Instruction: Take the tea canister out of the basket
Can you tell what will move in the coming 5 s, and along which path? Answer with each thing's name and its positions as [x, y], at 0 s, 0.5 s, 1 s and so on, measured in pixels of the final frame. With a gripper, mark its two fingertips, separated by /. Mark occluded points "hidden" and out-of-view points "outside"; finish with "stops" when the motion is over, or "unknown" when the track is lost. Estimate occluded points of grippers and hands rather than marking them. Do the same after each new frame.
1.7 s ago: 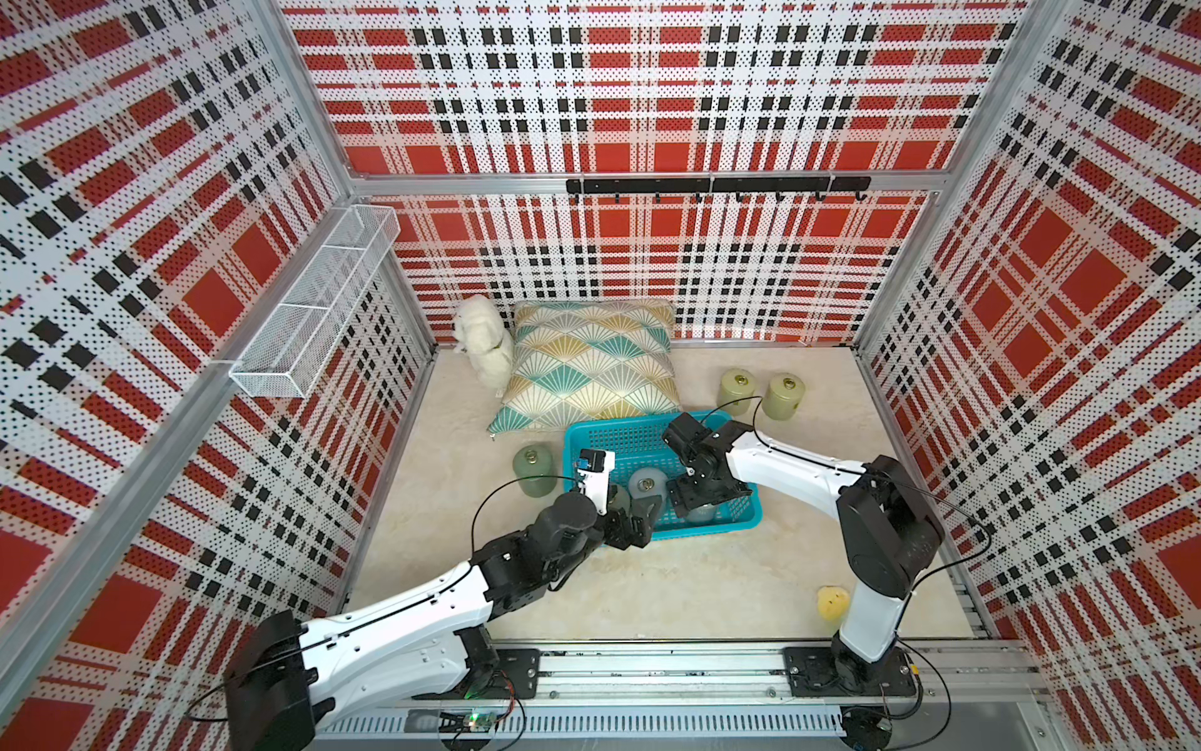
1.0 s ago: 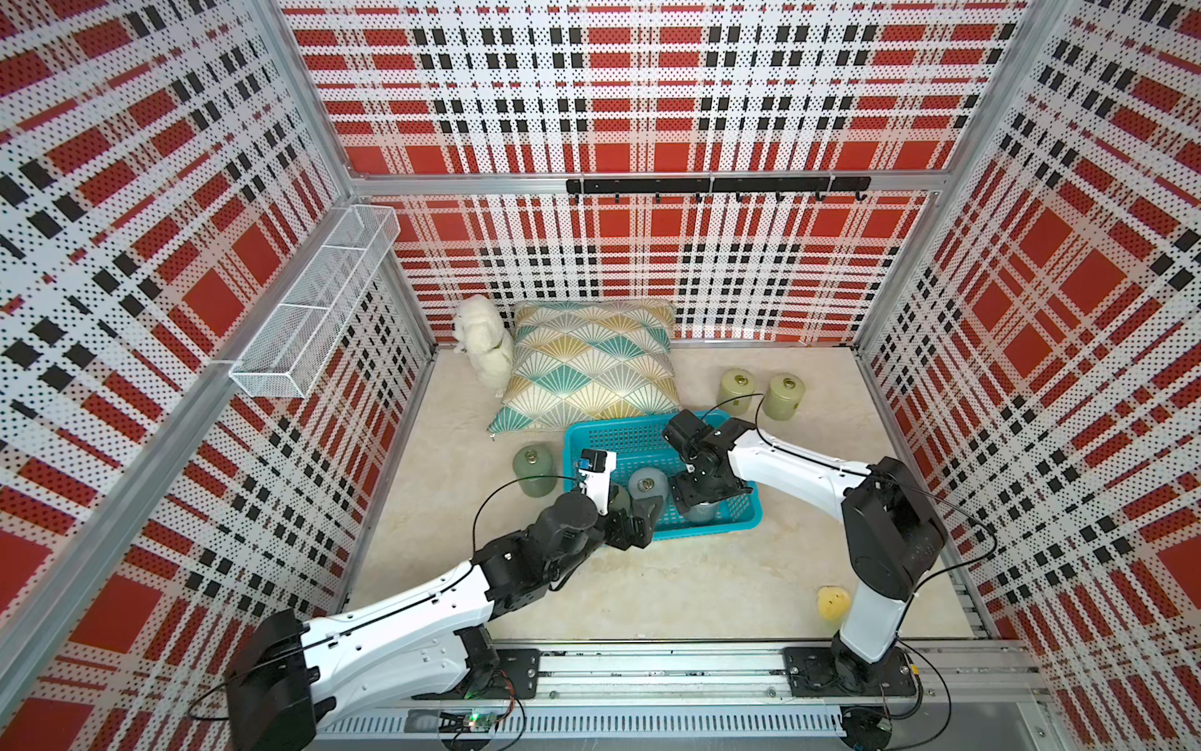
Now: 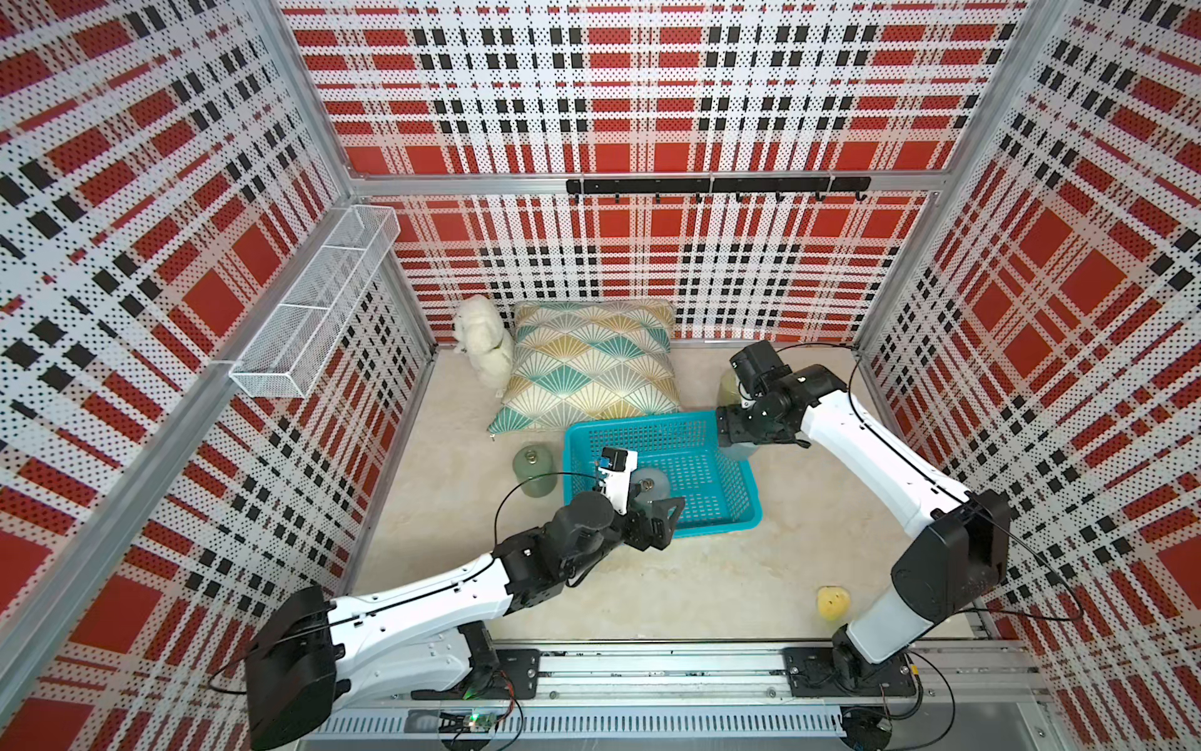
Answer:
grey tea canister: [739, 436] [759, 434] [764, 432] [762, 428] [762, 428] [762, 428] [762, 428] hidden hidden hidden hidden
robot's left gripper: [640, 488]/[683, 502] [657, 492]/[700, 511] [657, 490]/[700, 510] [653, 486]/[696, 505] [651, 486]/[695, 505] [643, 482]/[687, 498] [617, 469]/[663, 478] [609, 471]/[654, 475] [595, 493]/[638, 497] [586, 502]/[630, 506] [586, 507]/[630, 517]
robot's right gripper: [720, 435]/[763, 433] [765, 417]/[808, 423] [749, 425]/[788, 431] [743, 427]/[781, 433] [741, 425]/[782, 432] [747, 409]/[793, 418] [750, 398]/[799, 409] [689, 438]/[732, 434] [674, 448]/[710, 437] stops

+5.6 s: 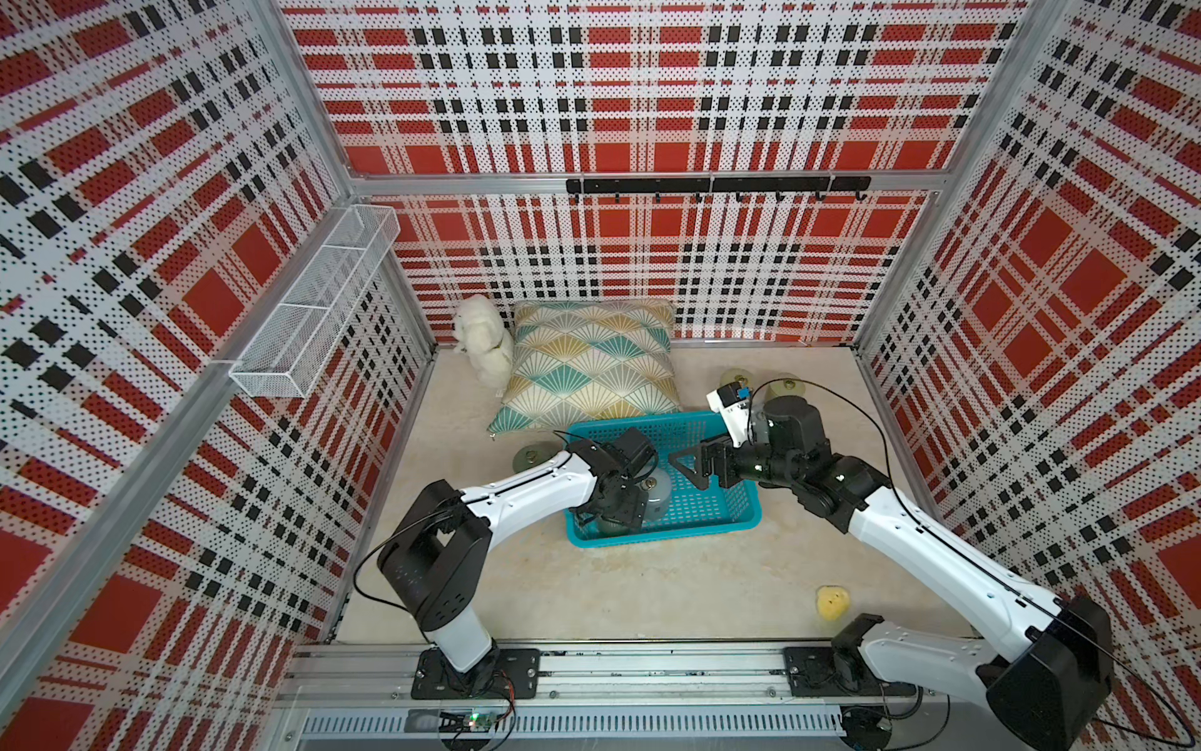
green tea canister: [612, 511] [614, 513] [613, 498] [602, 469] [571, 462] [544, 497] [529, 518] stops
robot's left gripper: [591, 507]/[634, 517] [592, 506]/[635, 517] [591, 500]/[631, 510] [589, 456]/[632, 463] [540, 455]/[586, 454] [502, 519]/[548, 511] [506, 525]/[549, 515] [512, 525]/[554, 517] [512, 526]/[555, 518] [507, 501]/[557, 491] [512, 438]/[563, 426]

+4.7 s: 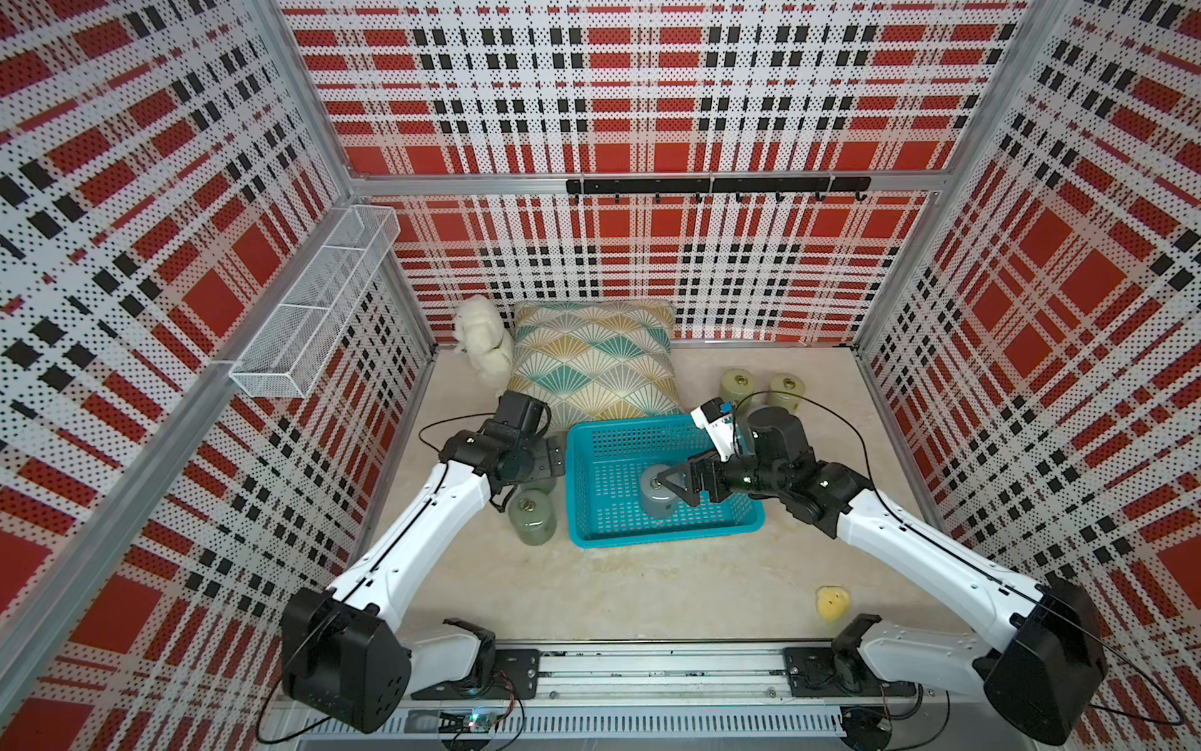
grey tea canister: [659, 490] [659, 490] [659, 490] [658, 490] [657, 490] [655, 490] [650, 488] [629, 464] [574, 442] [504, 453] [490, 481]
robot's left gripper: [504, 471]/[555, 460] [550, 437]/[600, 432] [633, 466]/[680, 475] [640, 480]/[686, 491] [636, 487]/[681, 499] [637, 482]/[678, 492] [634, 481]/[673, 490] [612, 459]/[653, 463] [551, 436]/[594, 432] [470, 457]/[514, 443] [457, 484]/[500, 467]
robot's right gripper: [659, 479]/[688, 463] [663, 471]/[697, 457] [689, 460]/[726, 452] [691, 468]/[728, 461] [692, 467]/[729, 460] [691, 468]/[728, 460] [690, 471]/[726, 463] [680, 477]/[713, 466] [655, 502]/[686, 485] [651, 503]/[680, 480] [652, 503]/[679, 477]

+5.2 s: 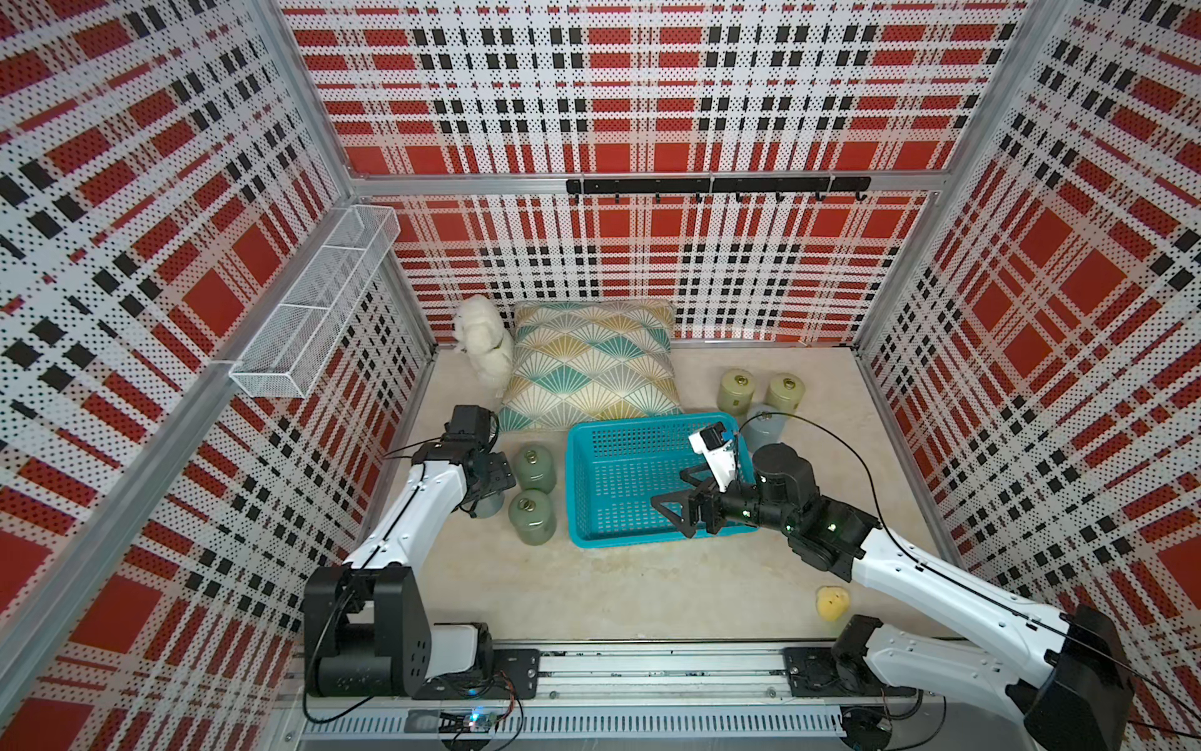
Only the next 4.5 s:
robot's left gripper: [459, 498]/[501, 479] [470, 507]/[510, 488] [471, 504]/[512, 484] [465, 494]/[510, 470] [488, 435]/[534, 413] [440, 442]/[484, 414] [446, 461]/[492, 439] stops
robot's right gripper: [652, 502]/[680, 477] [652, 502]/[680, 476] [652, 501]/[681, 475] [656, 495]/[688, 472] [713, 454]/[757, 448] [782, 431]/[836, 441] [816, 436]/[867, 448] [803, 440]/[852, 450] [796, 437]/[844, 445] unknown

